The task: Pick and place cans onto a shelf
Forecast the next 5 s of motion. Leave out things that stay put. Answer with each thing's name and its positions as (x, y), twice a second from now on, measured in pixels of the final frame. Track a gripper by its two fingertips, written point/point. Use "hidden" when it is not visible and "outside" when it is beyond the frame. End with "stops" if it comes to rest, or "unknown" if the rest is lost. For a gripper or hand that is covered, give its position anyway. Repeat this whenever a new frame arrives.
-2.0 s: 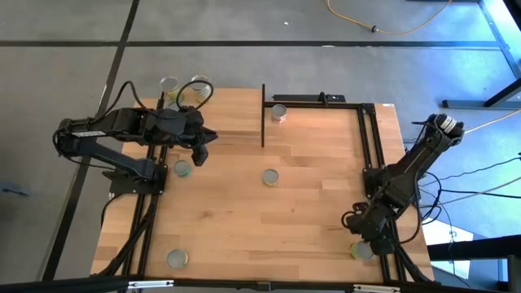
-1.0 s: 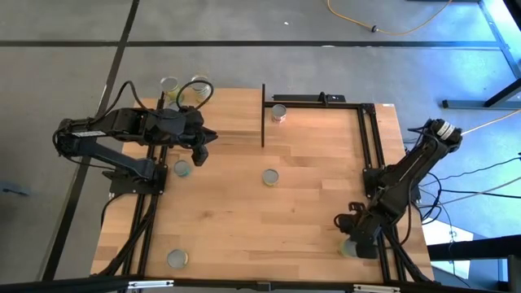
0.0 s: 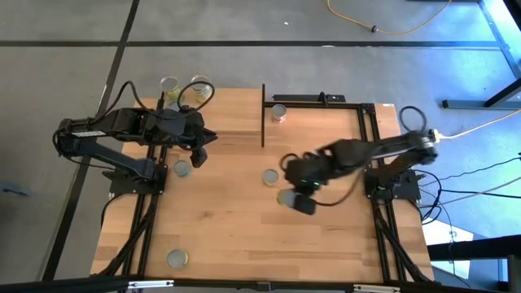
green-labeled can: (287, 198) (257, 203) (258, 204) (260, 206) (260, 206) (260, 206) (260, 206) (260, 206) hidden hidden hidden
robot's left gripper: (217, 135)/(218, 137) (215, 137)/(216, 139) (215, 137)/(216, 139) (214, 137)/(215, 140) (212, 145)/(212, 147) (227, 179)/(226, 182) (253, 213)/(251, 216) (256, 213)/(254, 215) (256, 211)/(254, 213) stops
robot's right gripper: (295, 191)/(295, 191) (261, 194)/(261, 194) (260, 199)/(260, 199) (258, 200)/(257, 195) (256, 195)/(254, 190) (302, 198)/(298, 193) (334, 190)/(330, 184) stops

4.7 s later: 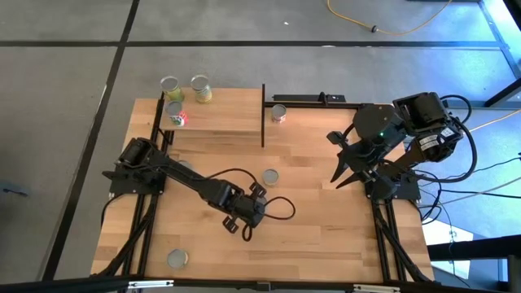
robot's left gripper: (255, 209)/(255, 209) (253, 205)/(253, 205) (241, 161)/(241, 161) (229, 126)/(229, 126) (220, 116)/(220, 116) (202, 119)/(202, 119) (208, 114)/(208, 114) stops

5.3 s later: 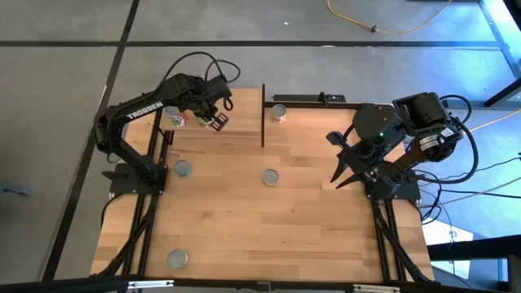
robot's left gripper: (208, 111)/(210, 113) (219, 127)/(220, 129) (224, 161)/(225, 163) (214, 181)/(215, 183) (184, 201)/(185, 203) (169, 237)/(170, 239) (168, 243)/(169, 245) (173, 247)/(173, 250) stops
robot's right gripper: (336, 189)/(331, 183) (336, 189)/(331, 183) (338, 195)/(333, 190) (321, 201)/(317, 196) (303, 187)/(301, 182) (298, 186)/(297, 181) stops

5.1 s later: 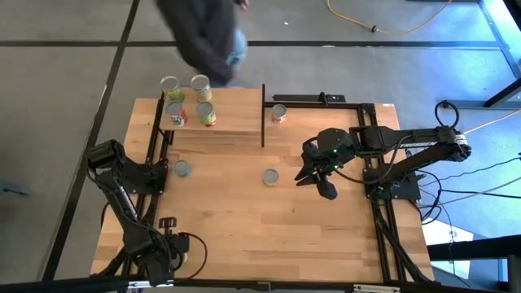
yellow-labeled can: (177, 257) (177, 256) (185, 254) hidden (235, 184) (245, 155) (242, 139) hidden hidden hidden hidden
robot's left gripper: (177, 247)/(177, 249) (177, 243)/(177, 245) (183, 245)/(183, 245) (197, 234)/(197, 234) (219, 195)/(219, 195) (241, 143)/(241, 143) (241, 122)/(241, 122) (235, 159)/(235, 159) (232, 171)/(232, 171) (227, 173)/(227, 173) (228, 171)/(228, 172)
robot's right gripper: (296, 185)/(295, 181) (296, 185)/(295, 180) (297, 185)/(295, 181) (297, 185)/(295, 181) (303, 187)/(301, 183) (316, 174)/(315, 169) (315, 163)/(314, 158) stops

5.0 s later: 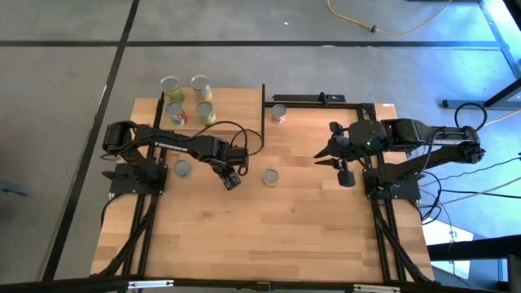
yellow-labeled can: hidden hidden (230, 177) (230, 177) (230, 177) hidden hidden hidden (237, 168) hidden hidden
robot's left gripper: (228, 171)/(228, 172) (228, 170)/(229, 172) (225, 188)/(225, 190) (225, 188)/(225, 190) (230, 183)/(230, 185) (231, 185)/(230, 187) (231, 185)/(231, 186) (232, 185)/(232, 187) (234, 185)/(234, 187) (239, 169)/(239, 171) (245, 174)/(245, 175)
robot's right gripper: (315, 164)/(314, 158) (314, 165)/(313, 159) (304, 169)/(303, 164) stops

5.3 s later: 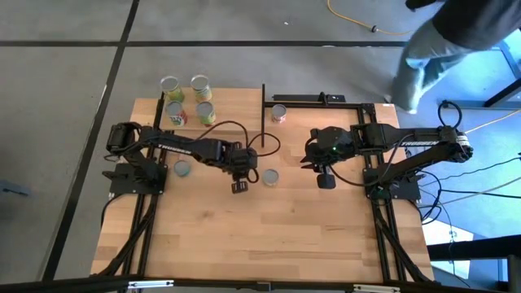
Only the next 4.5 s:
robot's left gripper: (247, 170)/(247, 173) (246, 164)/(247, 167) (247, 167)/(247, 170) (251, 170)/(252, 173) (231, 156)/(232, 159) (226, 159)/(226, 163) stops
robot's right gripper: (301, 168)/(301, 163) (301, 168)/(301, 163) (301, 168)/(301, 163) (302, 165)/(301, 160) (299, 163)/(299, 158) (298, 162)/(297, 157) (298, 162)/(297, 157) (298, 159)/(298, 154) stops

